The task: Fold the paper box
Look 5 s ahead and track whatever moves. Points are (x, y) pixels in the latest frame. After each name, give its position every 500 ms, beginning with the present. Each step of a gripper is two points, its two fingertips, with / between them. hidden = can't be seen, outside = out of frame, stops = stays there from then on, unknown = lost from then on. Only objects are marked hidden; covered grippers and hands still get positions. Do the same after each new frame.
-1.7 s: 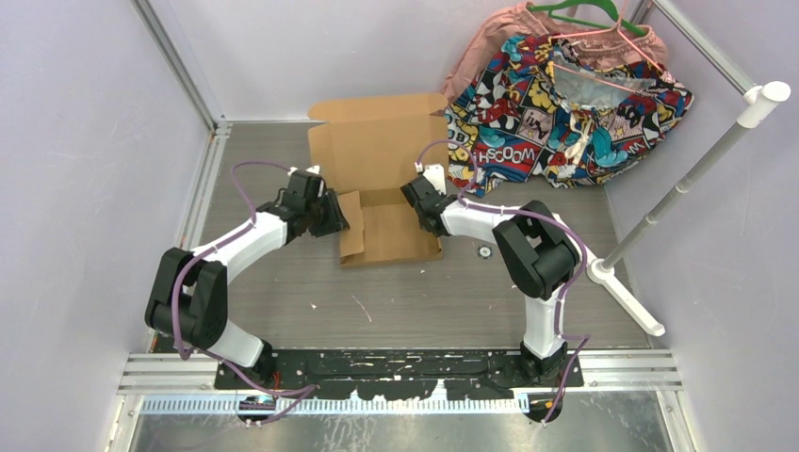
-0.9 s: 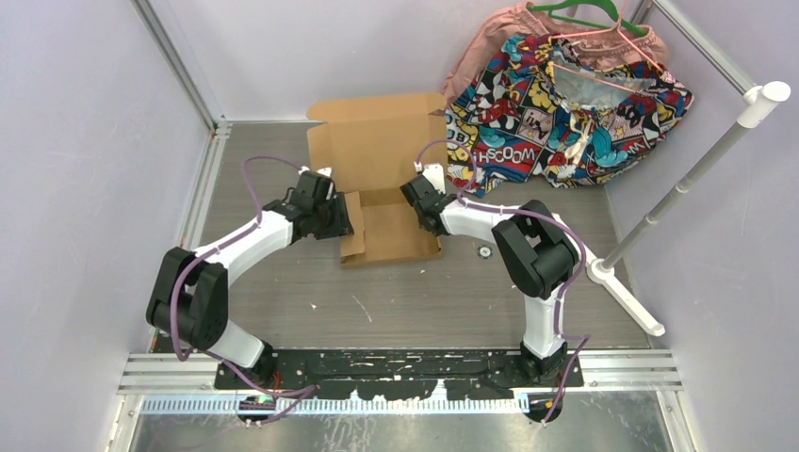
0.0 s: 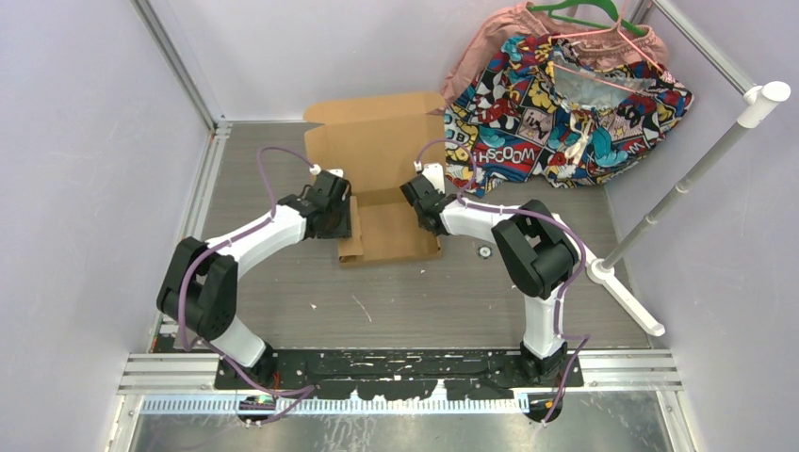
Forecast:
robot's left gripper: (335, 234)/(347, 233) (328, 234)/(339, 234) (325, 231)/(333, 231) (333, 235)/(343, 235) (333, 238)/(344, 239) (330, 240)/(347, 241) (333, 250)/(344, 251) (334, 249)/(337, 250) stops

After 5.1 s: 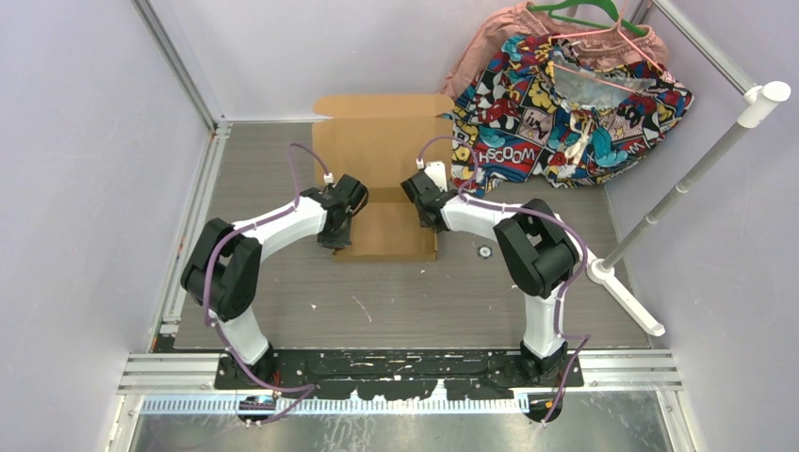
robot's left gripper: (333, 247)/(335, 247) (334, 247)/(336, 247) (333, 247)/(336, 247) (333, 248)/(335, 248) (332, 248)/(334, 248) (328, 249)/(334, 249) (328, 246)/(329, 246) (326, 244)/(327, 244) (318, 242)/(331, 244) (321, 225)/(335, 226) (325, 228)/(331, 229)
robot's right gripper: (435, 217)/(446, 216) (435, 202)/(438, 202) (433, 202)/(442, 201) (435, 223)/(457, 220) (432, 234)/(450, 232) (432, 245)/(438, 244) (424, 244)/(445, 241) (422, 240)/(442, 237) (428, 235)/(430, 235) stops

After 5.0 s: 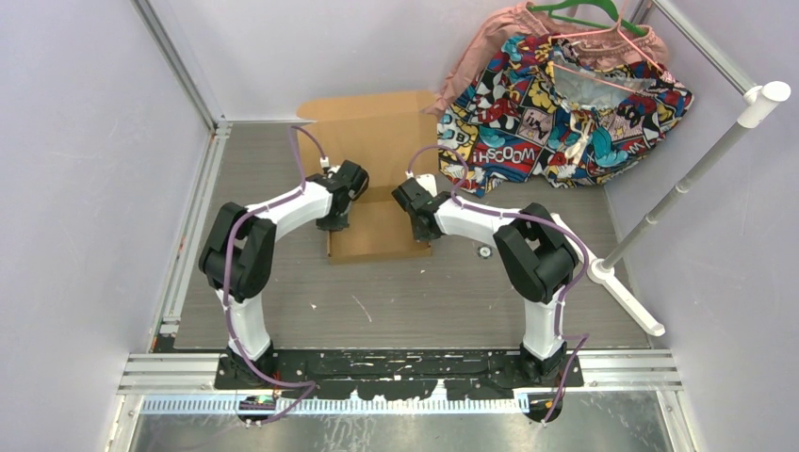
robot's left gripper: (325, 228)/(329, 229) (325, 227)/(328, 227) (318, 221)/(329, 222) (321, 218)/(331, 219) (321, 213)/(330, 214) (326, 207)/(330, 207) (317, 208)/(328, 208) (316, 224)/(327, 225) (325, 246)/(334, 246) (322, 239)/(329, 239) (326, 229)/(327, 230)

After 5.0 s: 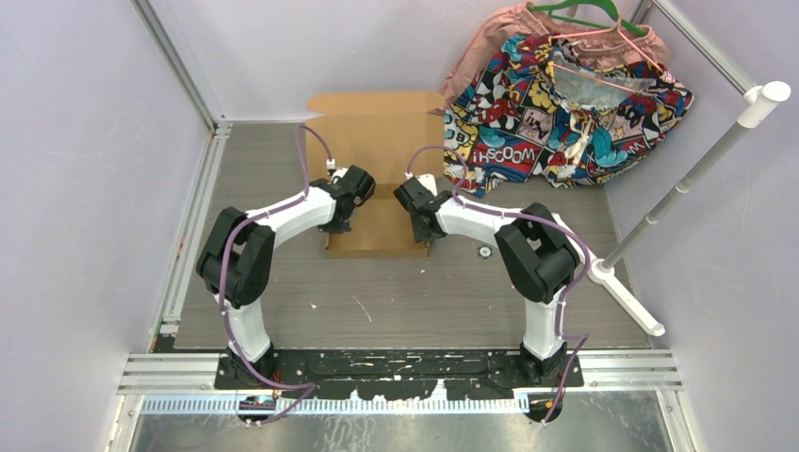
robot's left gripper: (326, 229)/(327, 229) (329, 221)/(330, 221) (330, 218)/(331, 218) (323, 218)/(332, 220) (322, 223)/(332, 225) (325, 227)/(337, 229) (327, 239)/(338, 240) (334, 249)/(337, 249) (332, 248)/(338, 248) (335, 229)/(344, 230) (334, 219)/(343, 220)
robot's right gripper: (427, 236)/(437, 234) (430, 230)/(440, 229) (430, 228)/(440, 227) (432, 228)/(441, 227) (432, 228)/(442, 227) (434, 228)/(445, 227) (432, 235)/(443, 233) (432, 238)/(439, 236) (431, 239)/(442, 237) (427, 226)/(444, 224) (434, 205)/(450, 204)

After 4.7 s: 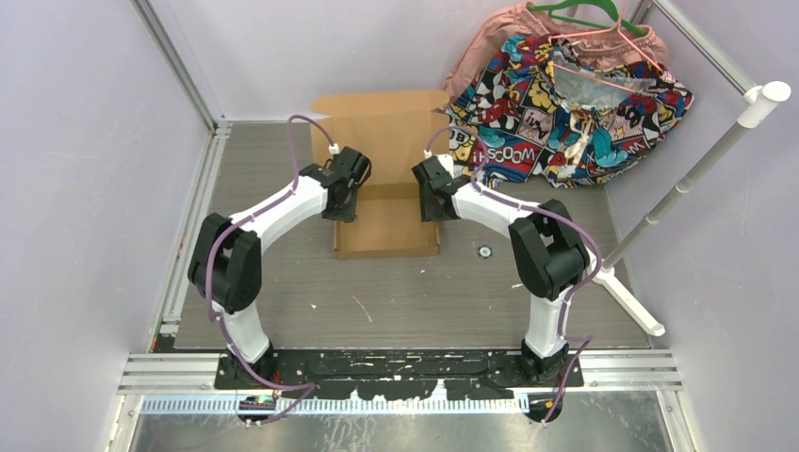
robot's left gripper: (335, 218)/(344, 219) (334, 215)/(342, 217) (331, 199)/(344, 200) (310, 190)/(348, 191) (301, 223)/(339, 223) (301, 226)/(339, 226) (302, 229)/(340, 229) stops
robot's right gripper: (432, 217)/(449, 215) (433, 207)/(449, 206) (448, 188)/(473, 189) (469, 234)/(505, 240) (475, 238)/(506, 244) (476, 244)/(503, 252) (475, 245)/(498, 251) (478, 244)/(495, 249) (470, 247)/(489, 253) (473, 249)/(487, 254) (475, 252)/(489, 255)

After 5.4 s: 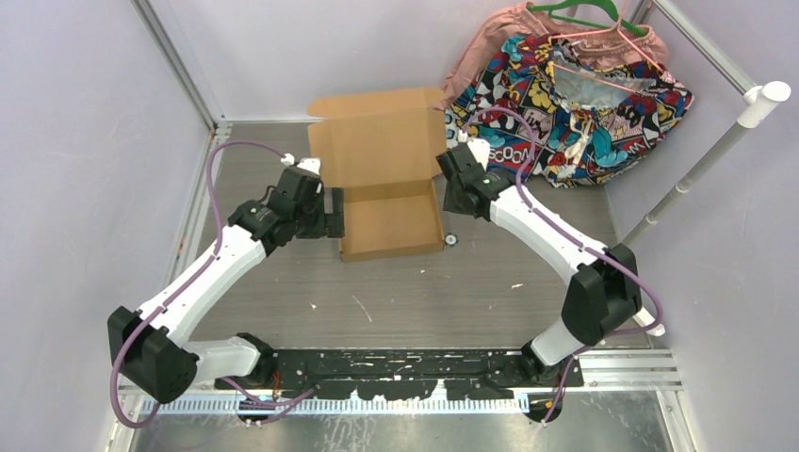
small round black-and-white chip: (451, 240) (451, 240) (451, 240) (451, 240) (451, 240) (455, 252) (470, 294) stops
robot's left gripper: (304, 227)/(342, 226) (301, 225)/(340, 225) (297, 225)/(336, 225) (297, 225)/(336, 225) (297, 226)/(336, 225) (297, 226)/(336, 226) (297, 226)/(336, 226) (297, 227)/(336, 227) (293, 224)/(332, 225) (278, 244)/(319, 244) (277, 262)/(317, 261)
robot's right gripper: (455, 205)/(466, 206) (460, 224)/(480, 227) (445, 234)/(466, 235) (439, 240)/(462, 241) (444, 236)/(462, 238) (447, 237)/(461, 238) (452, 235)/(466, 236) (454, 270)/(490, 272) (474, 250)/(513, 262) (469, 280)/(500, 285) (458, 296)/(487, 299)

